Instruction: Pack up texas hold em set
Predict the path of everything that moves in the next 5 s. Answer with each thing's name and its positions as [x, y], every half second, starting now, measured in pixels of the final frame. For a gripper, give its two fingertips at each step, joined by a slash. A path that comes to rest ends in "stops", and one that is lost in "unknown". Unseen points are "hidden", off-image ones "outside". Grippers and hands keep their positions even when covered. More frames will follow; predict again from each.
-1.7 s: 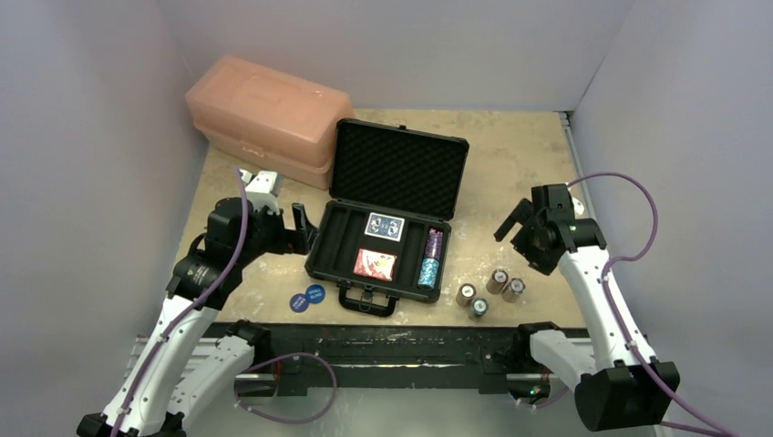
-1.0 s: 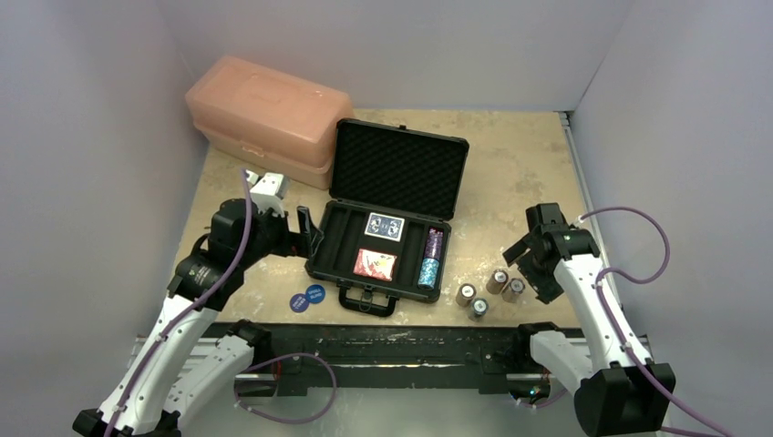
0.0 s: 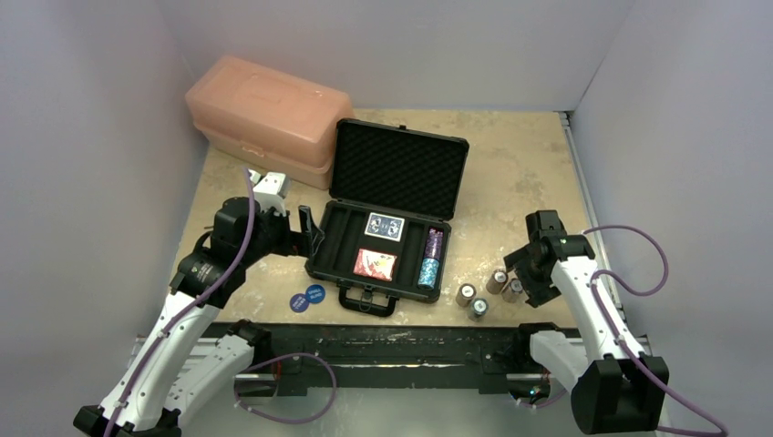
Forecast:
pinkish-tan poker chip stack: [513, 290] [512, 290] [511, 290] [511, 290] [515, 284] [524, 274] hidden [537, 193] [504, 189] [461, 193] [425, 213]
robot's left gripper: [289, 226]/[323, 233] [289, 226]/[323, 233] [288, 226]/[323, 233] [288, 226]/[322, 233] [287, 226]/[322, 232] [287, 226]/[321, 232] [286, 227]/[321, 233] [283, 223]/[318, 231] [297, 217]/[330, 230] [341, 213]/[361, 236] [367, 208]/[377, 241]
robot's right gripper: [511, 272]/[529, 300] [512, 274]/[526, 297] [512, 276]/[524, 297] [512, 279]/[523, 298] [512, 280]/[522, 294] [525, 264]/[534, 278] [549, 232]/[561, 247] [546, 190]/[561, 202] [504, 174]/[518, 182] [468, 186]/[480, 189] [430, 205]/[440, 206]

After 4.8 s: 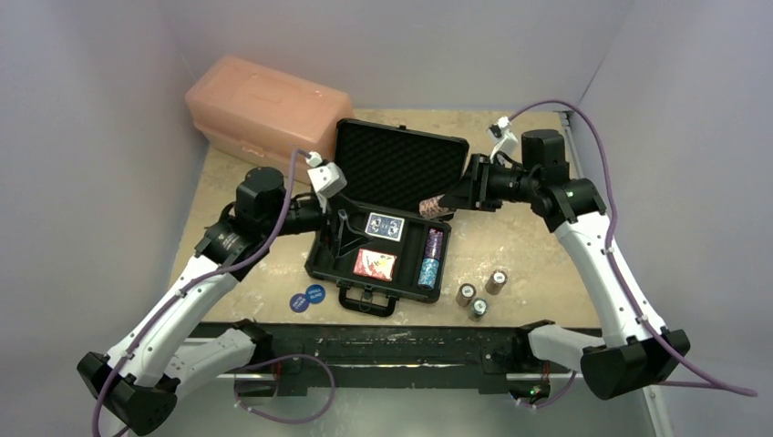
pinkish-tan poker chip stack: [436, 206] [404, 224] [386, 234] [384, 233] [377, 229] [364, 223] hidden hidden hidden hidden hidden
robot's left gripper: [361, 208]/[373, 237] [375, 212]/[383, 248] [387, 222]/[391, 248] [390, 226]/[393, 242] [375, 231]/[381, 245] [354, 218]/[363, 230] [338, 209]/[349, 219] [329, 206]/[340, 214] [327, 207]/[338, 213] [324, 210]/[336, 216] [318, 210]/[346, 221]
robot's right gripper: [441, 201]/[451, 203] [407, 222]/[415, 221] [393, 230]/[400, 226] [392, 228]/[400, 225] [387, 206]/[412, 197] [413, 186]/[444, 177] [421, 191]/[454, 184] [427, 198]/[461, 191] [427, 203]/[461, 195] [427, 206]/[461, 199] [426, 210]/[459, 202]

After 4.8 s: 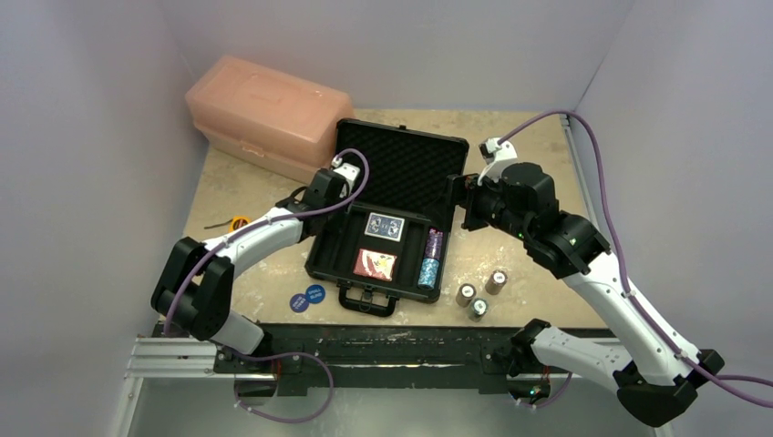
robot's left gripper: [325, 214]/[339, 219] [312, 199]/[344, 211] [280, 188]/[317, 196] [242, 201]/[281, 201] [258, 205]/[293, 207] stops
robot's right gripper: [426, 209]/[460, 202] [427, 212]/[460, 204] [429, 216]/[462, 208] [431, 219]/[464, 210] [434, 225]/[467, 216] [431, 223]/[465, 215] [438, 219]/[474, 215] [453, 214]/[491, 220] [476, 237]/[510, 254] [478, 259]/[507, 277] [483, 272]/[505, 287]

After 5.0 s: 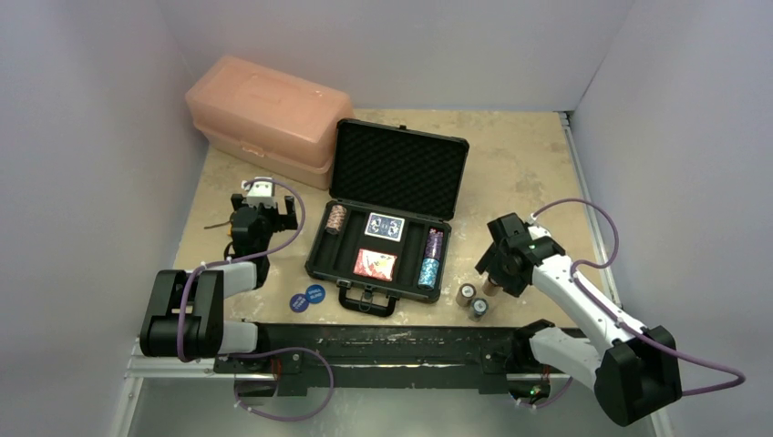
reddish-brown poker chip stack: [493, 284] [492, 284] [490, 274] [494, 255] [492, 238] [485, 215] [452, 194] [423, 197] [410, 216] [396, 239] [400, 241]
robot's left gripper: [257, 202]/[292, 204] [257, 202]/[292, 204] [257, 202]/[292, 204] [257, 202]/[292, 204] [249, 182]/[286, 183] [218, 179]/[259, 169] [259, 172]/[297, 180] [330, 177]/[348, 211] [356, 194]/[362, 226] [373, 214]/[373, 244] [379, 221]/[380, 248]
robot's right gripper: [483, 272]/[505, 288] [487, 277]/[501, 287] [488, 269]/[501, 279] [490, 249]/[504, 258] [488, 234]/[503, 242] [482, 211]/[497, 219] [453, 180]/[466, 187] [422, 196]/[432, 198] [415, 215]/[421, 212] [401, 239]/[405, 231] [404, 242]/[408, 233]

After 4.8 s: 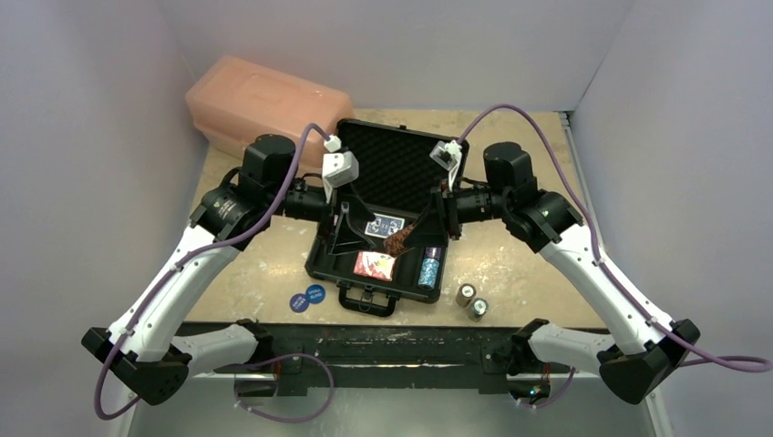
reddish-brown poker chip stack: [400, 240] [400, 243] [401, 241] [402, 240] [402, 240] [402, 240] [400, 242] [390, 247] [367, 249] [342, 243] [325, 239]
robot's left gripper: [376, 218]/[377, 245] [386, 228]/[387, 253] [394, 233]/[396, 253] [399, 236]/[402, 255] [401, 239]/[403, 258] [404, 245]/[405, 257] [403, 244]/[405, 257] [384, 252]/[389, 264] [362, 255]/[370, 266] [331, 240]/[342, 250] [310, 238]/[324, 247]
robot's right gripper: [404, 241]/[408, 232] [404, 244]/[407, 235] [403, 246]/[406, 236] [402, 247]/[405, 238] [402, 248]/[405, 238] [402, 248]/[405, 238] [403, 248]/[406, 238] [400, 251]/[408, 229] [397, 241]/[409, 220] [395, 235]/[409, 216] [393, 231]/[408, 213]

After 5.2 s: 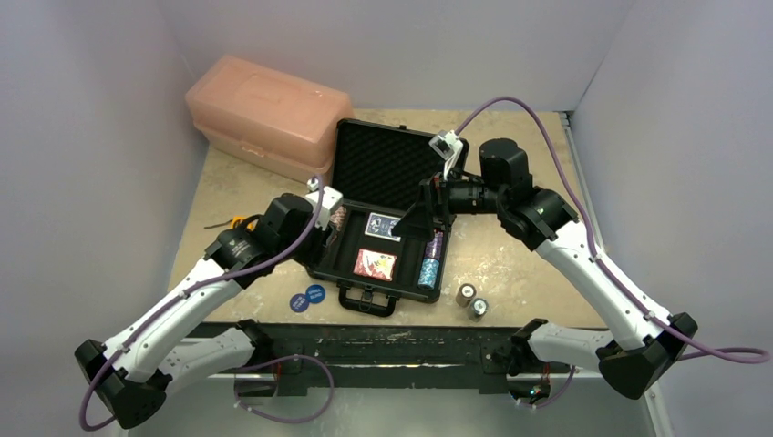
reddish-brown poker chip stack: [325, 237] hidden hidden hidden [350, 221] [350, 223] [353, 225] stops
robot's left gripper: [314, 242]/[327, 250] [321, 233]/[335, 240] [338, 220]/[352, 227] [346, 221]/[359, 227] [345, 220]/[358, 226] [344, 224]/[357, 229] [344, 223]/[360, 228] [344, 218]/[352, 221] [343, 240]/[348, 241] [349, 238]/[352, 239] [349, 234]/[353, 235]
robot's right gripper: [392, 230]/[408, 212] [394, 219]/[414, 204] [440, 192]/[474, 198] [458, 189]/[494, 200] [458, 190]/[494, 200] [457, 192]/[493, 201] [456, 196]/[492, 205] [453, 198]/[489, 207] stops

